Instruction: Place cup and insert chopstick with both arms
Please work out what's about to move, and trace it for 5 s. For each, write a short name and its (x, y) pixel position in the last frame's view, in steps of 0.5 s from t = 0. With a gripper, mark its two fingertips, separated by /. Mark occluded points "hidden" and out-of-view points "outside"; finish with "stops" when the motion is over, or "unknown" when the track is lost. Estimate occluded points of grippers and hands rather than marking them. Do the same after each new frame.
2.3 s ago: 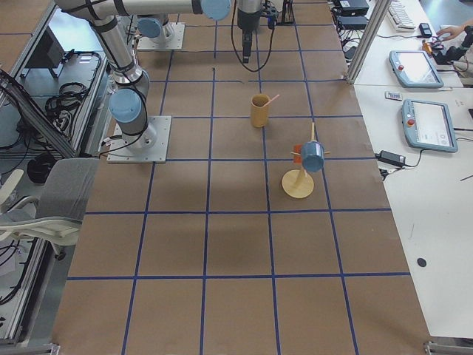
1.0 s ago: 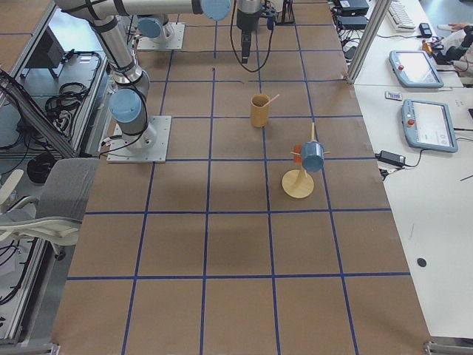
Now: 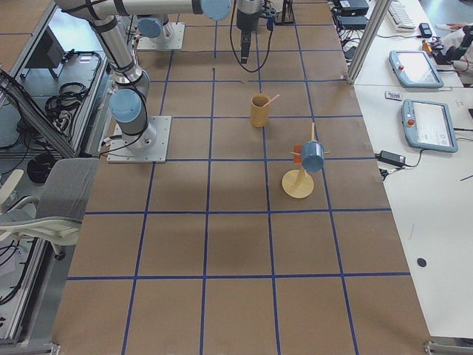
robot's left gripper: outside outside outside outside outside outside outside outside (252, 3)/(252, 12) (254, 6)/(254, 17) (252, 14)/(252, 19)
robot's right gripper: (244, 49)/(244, 63) (244, 49)/(243, 63) (244, 49)/(244, 63) (245, 49)/(244, 63) (245, 50)/(244, 64) (244, 50)/(244, 64) (243, 52)/(243, 66) (250, 54)/(249, 68) (262, 64)/(259, 79) (274, 82)/(270, 97) (277, 92)/(274, 105)

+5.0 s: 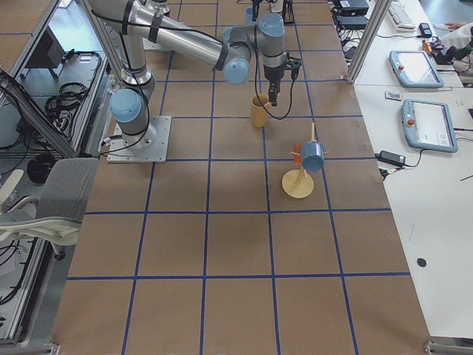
light blue cup: (251, 17) hidden hidden (252, 67) (253, 70) stops
pink chopstick: (267, 104) (267, 104) (267, 104) (267, 104) (267, 104) (268, 103) (270, 100) (273, 89) (275, 68) (275, 53) (266, 53)
robot's left gripper: (252, 13)/(252, 20) (253, 19)/(253, 19) (256, 28)/(256, 28) (254, 53)/(255, 53) (256, 67)/(257, 67) (256, 66)/(260, 68) (260, 43)/(270, 51) (248, 6)/(253, 16) outside outside outside
robot's right gripper: (277, 91)/(274, 105) (278, 94)/(276, 102) (278, 92)/(277, 99) (276, 94)/(275, 100) (275, 96)/(274, 99) (276, 95)/(276, 97) (281, 90)/(280, 92) (284, 81)/(284, 82) (286, 58)/(286, 60) (285, 35)/(285, 36) (275, 31)/(274, 32)

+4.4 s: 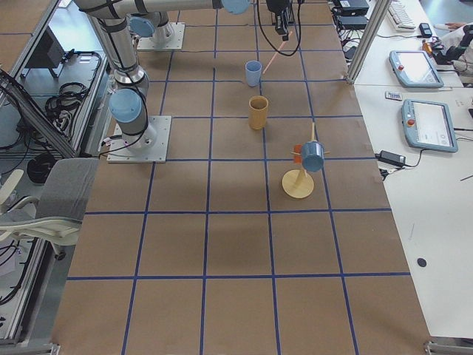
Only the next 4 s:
pink chopstick: (277, 53) (268, 53) (259, 53) (260, 58) (261, 63) stops
robot's right gripper: (286, 39)/(286, 41) (278, 30)/(277, 31) (267, 37)/(267, 39) (264, 41)/(264, 42) (268, 37)/(265, 46) (266, 41)/(260, 53) (259, 50)/(252, 61) (248, 54)/(245, 66) (244, 49)/(243, 63)

